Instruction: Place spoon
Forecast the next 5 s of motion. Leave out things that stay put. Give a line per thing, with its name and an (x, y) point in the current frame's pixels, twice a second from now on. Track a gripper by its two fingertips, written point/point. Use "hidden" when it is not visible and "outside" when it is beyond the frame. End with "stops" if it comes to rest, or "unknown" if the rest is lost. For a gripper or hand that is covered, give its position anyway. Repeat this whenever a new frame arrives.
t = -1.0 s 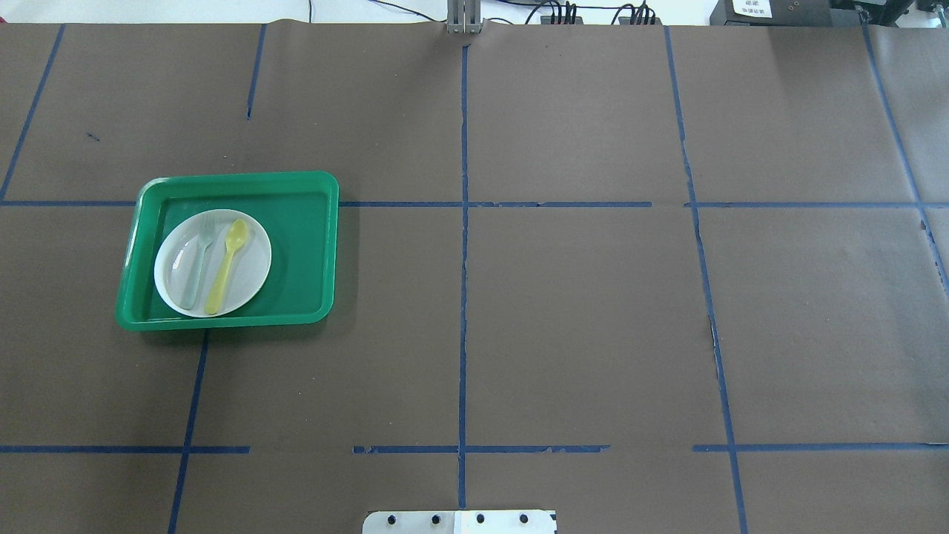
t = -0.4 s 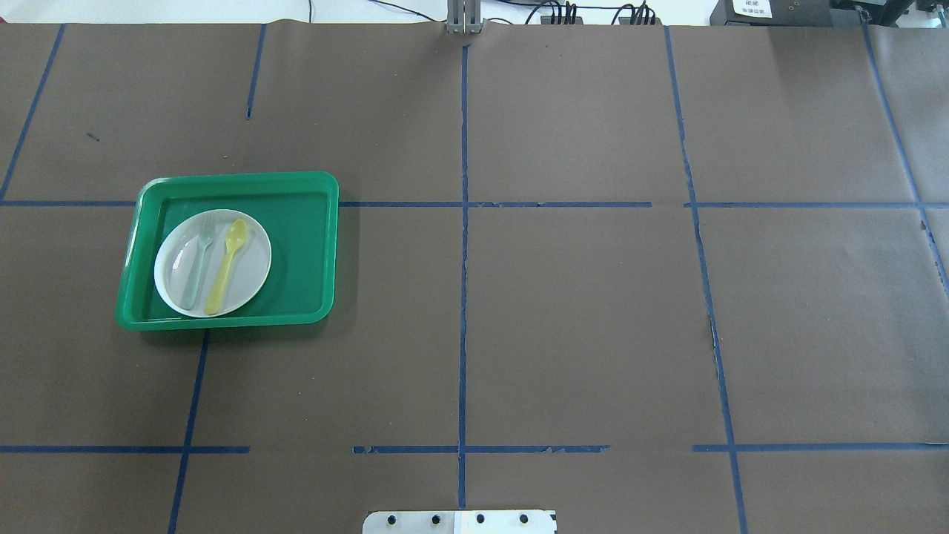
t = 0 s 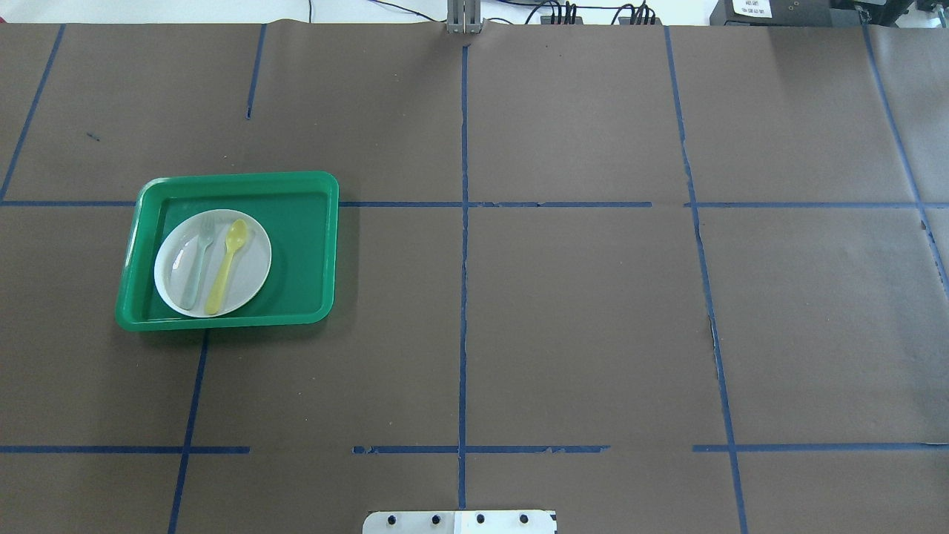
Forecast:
yellow plastic spoon: (227, 264) (227, 264) (227, 264) (227, 264) (227, 264) (227, 264) (227, 264) (224, 262) (223, 254) (253, 229) (291, 239)
robot's left gripper: outside (57, 189)/(110, 203) (161, 221)/(211, 233) (210, 243)/(244, 251) (216, 250)/(241, 257) (218, 252)/(238, 257) (220, 258)/(237, 262) (223, 264)/(234, 267) (217, 252)/(225, 253) (251, 229)/(259, 228) (291, 237)/(299, 236)

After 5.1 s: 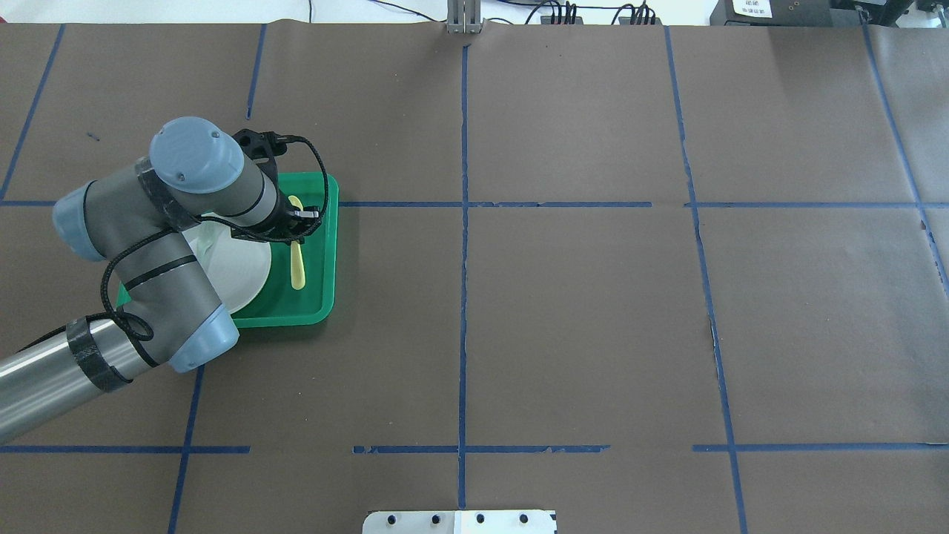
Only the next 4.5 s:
robot's left gripper: (292, 239)/(300, 238) (285, 245)/(305, 243) (259, 223)/(313, 216) (184, 169)/(245, 172) outside/(32, 161) outside outside outside stops

